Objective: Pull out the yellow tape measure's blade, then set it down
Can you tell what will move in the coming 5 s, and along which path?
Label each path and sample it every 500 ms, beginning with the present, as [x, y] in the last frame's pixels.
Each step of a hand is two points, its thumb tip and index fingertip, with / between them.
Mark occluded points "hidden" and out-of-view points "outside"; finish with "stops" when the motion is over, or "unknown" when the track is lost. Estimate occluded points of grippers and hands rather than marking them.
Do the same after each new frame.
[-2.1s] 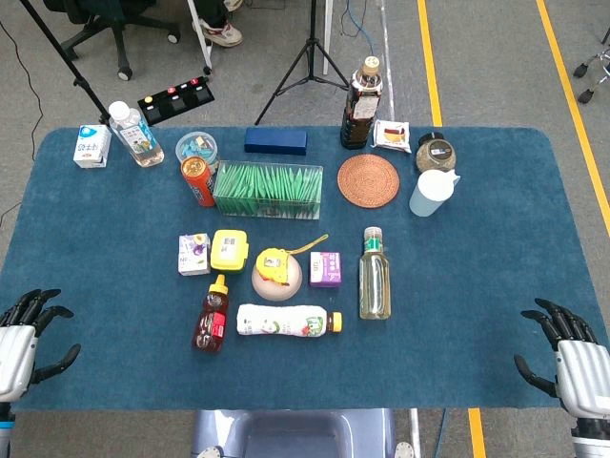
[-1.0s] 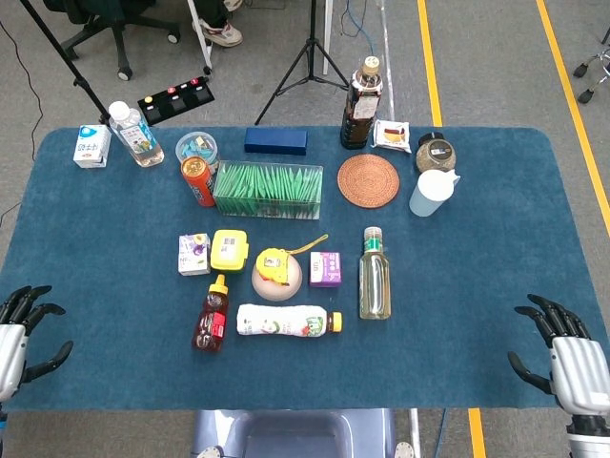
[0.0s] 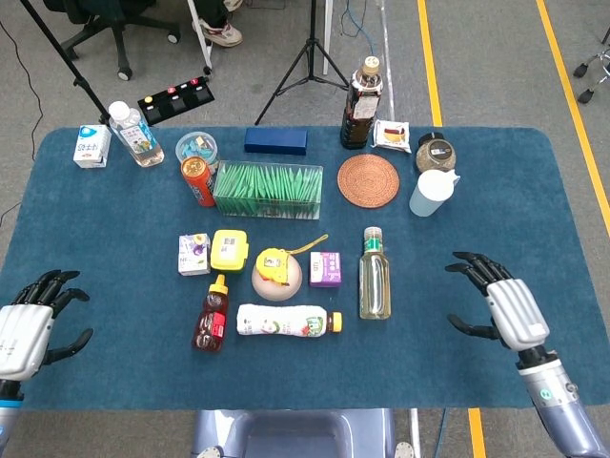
left robot hand: [91, 330]/[89, 299] [93, 324]/[91, 293] [91, 317]/[89, 285] [89, 314]/[87, 282] [81, 317]/[78, 286] [72, 323]/[68, 291] [64, 328]/[59, 297] [57, 331]/[52, 300] [52, 334]/[46, 303] [45, 336]/[39, 305] [44, 337]/[37, 306]
right robot hand: [450, 317]/[446, 268] [396, 308]/[381, 259] [353, 301]/[331, 250] [325, 294]/[298, 241] [312, 291]/[284, 235] [302, 287]/[275, 232] [291, 283]/[266, 229] [284, 283]/[258, 230] [280, 282]/[253, 230] [277, 284]/[250, 234] [280, 288]/[253, 245]

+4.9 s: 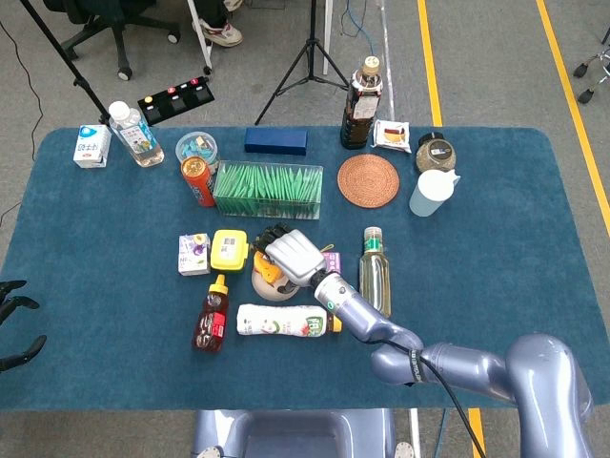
yellow tape measure: [271, 264] [271, 264] [271, 264] [271, 265] [270, 265] [280, 261] [311, 255] [337, 254] [350, 255] [350, 256] [346, 253]
left robot hand: [44, 337]/[37, 306] [44, 337]/[37, 306] [43, 337]/[36, 307] [43, 337]/[36, 307] [47, 335]/[41, 304] [65, 325]/[62, 294] [102, 308]/[105, 276] [135, 290]/[140, 257] [164, 278]/[168, 244] [205, 286]/[211, 250] [228, 283]/[233, 244]
right robot hand: [279, 288]/[254, 245] [281, 287]/[253, 245] [281, 283]/[253, 244] [281, 282]/[255, 244] [278, 282]/[255, 243] [285, 280]/[267, 240] [313, 276]/[302, 235] [336, 275]/[330, 234] [347, 276]/[343, 235] [345, 277]/[344, 236] [340, 274]/[340, 233]

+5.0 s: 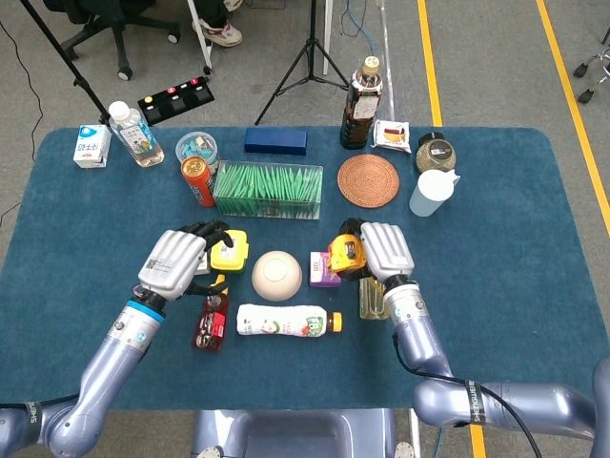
yellow tape measure: [346, 253] [342, 248] [334, 246] [325, 246] [321, 245] [317, 247] [309, 247] [305, 249] stops
left robot hand: [226, 283]/[232, 245] [255, 279]/[254, 222] [269, 279]/[264, 214] [277, 272]/[275, 211] [280, 273]/[278, 214] [283, 272]/[281, 212] [286, 272]/[284, 213] stops
right robot hand: [340, 274]/[340, 233] [335, 269]/[337, 229] [327, 267]/[331, 226] [317, 266]/[323, 226] [312, 266]/[318, 225] [307, 267]/[314, 227] [300, 268]/[307, 227] [295, 269]/[302, 229] stops

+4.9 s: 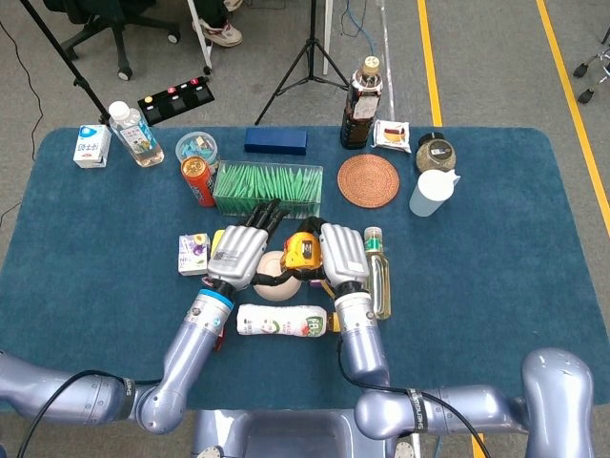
yellow tape measure: [302, 251] [301, 250] [306, 248] [310, 247] [313, 246] [315, 246] [316, 246] [320, 246] [327, 245] [334, 251] [345, 255]
left robot hand: [290, 271]/[288, 211] [288, 267]/[284, 208] [282, 260]/[281, 206] [276, 256]/[274, 233] [275, 254]/[273, 241] [277, 254]/[279, 244] [279, 253]/[281, 246] [276, 253]/[278, 247] [254, 249]/[254, 242] [221, 246]/[220, 239] [173, 241]/[171, 235]
right robot hand: [293, 272]/[298, 231] [295, 269]/[301, 229] [299, 267]/[306, 227] [303, 266]/[311, 226] [306, 265]/[314, 225] [308, 265]/[316, 226] [309, 265]/[317, 226] [313, 264]/[321, 225] [321, 264]/[328, 224] [330, 270]/[332, 230] [344, 275]/[342, 235]

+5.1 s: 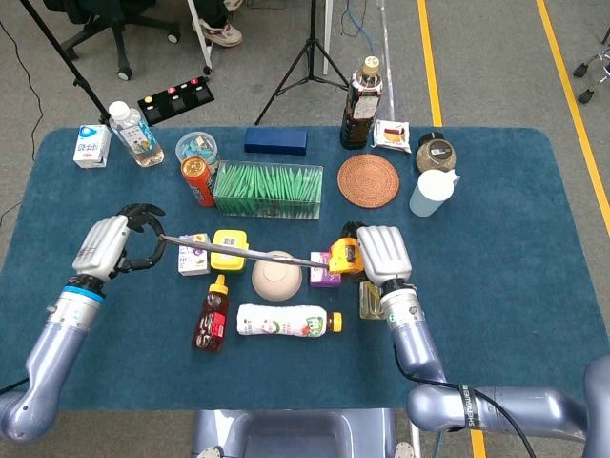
yellow tape measure: [347, 256] [356, 257] [352, 258] [343, 256] [334, 251] [336, 252] [331, 256] [322, 262] [315, 265] [308, 266] [308, 266]
left robot hand: [163, 240]/[161, 235] [110, 234]/[108, 228] [129, 234]/[128, 228] [180, 240]/[179, 221] [226, 253]/[228, 202] [213, 255]/[214, 194] [168, 251]/[163, 187] [144, 252]/[134, 188] [134, 252]/[122, 190] [124, 252]/[112, 195] [103, 261]/[96, 228]
right robot hand: [347, 276]/[344, 236] [358, 278]/[353, 237] [353, 278]/[348, 237] [341, 275]/[339, 235] [331, 272]/[331, 231] [334, 272]/[334, 231] [331, 277]/[326, 236] [323, 281]/[317, 240] [320, 281]/[312, 229] [329, 273]/[321, 219] [358, 255]/[358, 233]

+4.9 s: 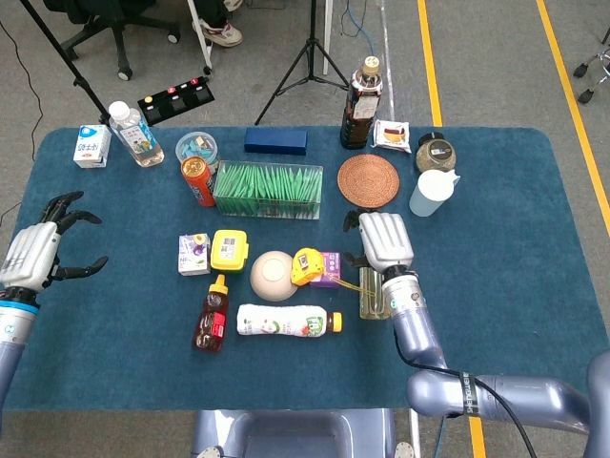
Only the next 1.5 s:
left robot hand: [107, 258]/[100, 221] [86, 275]/[78, 253] [78, 298]/[68, 286] [78, 319]/[69, 306]
right robot hand: [347, 256]/[345, 230] [404, 254]/[408, 244] [457, 271]/[466, 270] [488, 300]/[499, 302]

